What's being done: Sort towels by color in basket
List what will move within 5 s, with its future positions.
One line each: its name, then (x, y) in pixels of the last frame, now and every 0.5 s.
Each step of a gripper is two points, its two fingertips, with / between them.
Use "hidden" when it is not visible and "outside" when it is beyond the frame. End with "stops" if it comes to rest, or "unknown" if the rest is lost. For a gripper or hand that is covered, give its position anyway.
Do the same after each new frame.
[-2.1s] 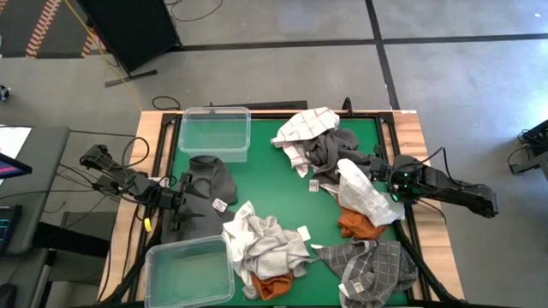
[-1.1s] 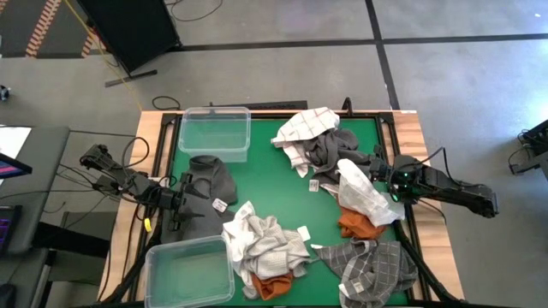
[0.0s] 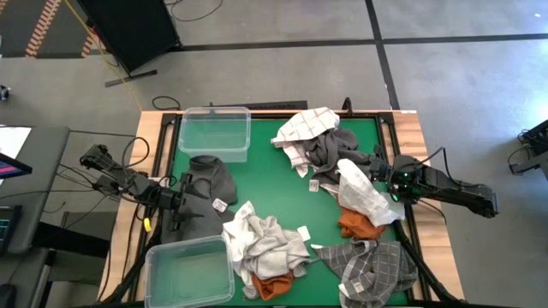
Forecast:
dark gray towel: (201, 199) (201, 199) (201, 199) (201, 199) (201, 199) (201, 199) (201, 199) (200, 200) (199, 200) (203, 197) (215, 189)
robot's left gripper: (209, 201)/(205, 216) (209, 201)/(205, 216) (204, 192)/(200, 209) (201, 180)/(198, 197) (207, 184)/(207, 199) (200, 197)/(197, 211) (204, 196)/(202, 209) (209, 188)/(207, 201) (213, 188)/(209, 201) (215, 189)/(215, 190) (218, 166)/(218, 166)

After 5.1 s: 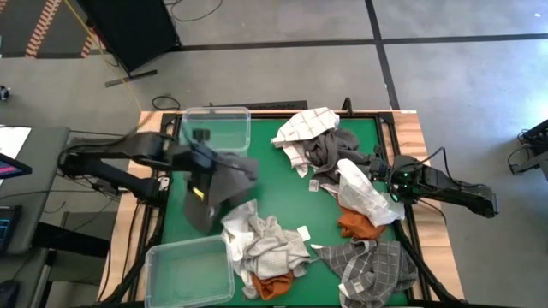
dark gray towel: (218, 187) (220, 145) (216, 117) (213, 104) (215, 105) (220, 115) (225, 124) stops
robot's left gripper: (217, 158)/(217, 158) (211, 115)/(211, 115) (203, 79)/(203, 79) (188, 58)/(188, 58) (202, 74)/(202, 74) (215, 110)/(215, 110) (219, 122)/(219, 122) (215, 139)/(215, 139) (225, 139)/(225, 139) (221, 132)/(221, 132) (223, 127)/(223, 127)

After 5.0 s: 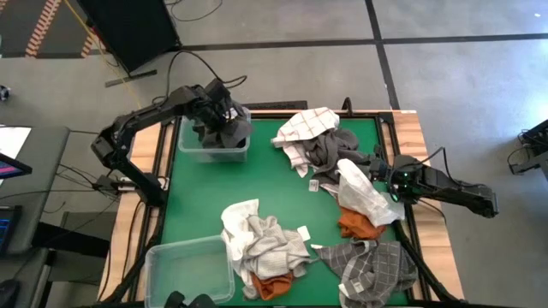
robot's left gripper: (223, 127)/(223, 127) (224, 133)/(224, 133) (223, 137)/(223, 137) (217, 139)/(217, 139) (217, 139)/(217, 139) (214, 139)/(219, 140) (216, 132)/(222, 134) (210, 115)/(215, 116) (212, 110)/(221, 113) (214, 102)/(227, 110) (217, 99)/(230, 107)

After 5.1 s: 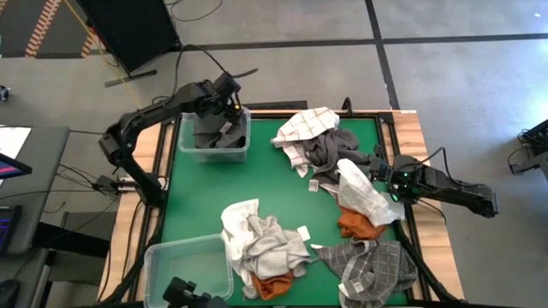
robot's left gripper: (216, 100)/(229, 107) (220, 107)/(222, 108) (220, 126)/(220, 126) (222, 136)/(222, 136) (221, 134)/(225, 137) (220, 128)/(229, 133) (226, 126)/(234, 133) (246, 149)/(253, 158) (273, 203)/(275, 215) (278, 249)/(277, 262) (279, 250)/(278, 262)

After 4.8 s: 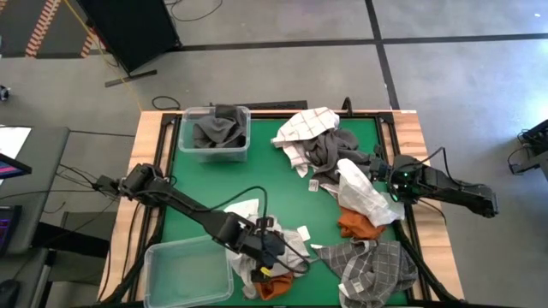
light gray waffle towel: (271, 251) (271, 251) (271, 252) (266, 251) (261, 250) (256, 249) (249, 252) (244, 254) (243, 252) stops
clear plastic bin: (188, 271) (188, 271) (188, 271) (188, 271) (188, 271) (188, 271) (188, 271) (188, 271) (188, 264) (189, 252) (190, 248)
robot's left gripper: (278, 249)/(278, 261) (279, 255)/(278, 267) (279, 255)/(279, 257) (284, 235)/(284, 236) (273, 213)/(273, 214) (231, 235)/(231, 236) (211, 257)/(211, 258) (191, 261)/(191, 262) (198, 249)/(198, 250) (204, 222)/(205, 223) (201, 223)/(203, 232)

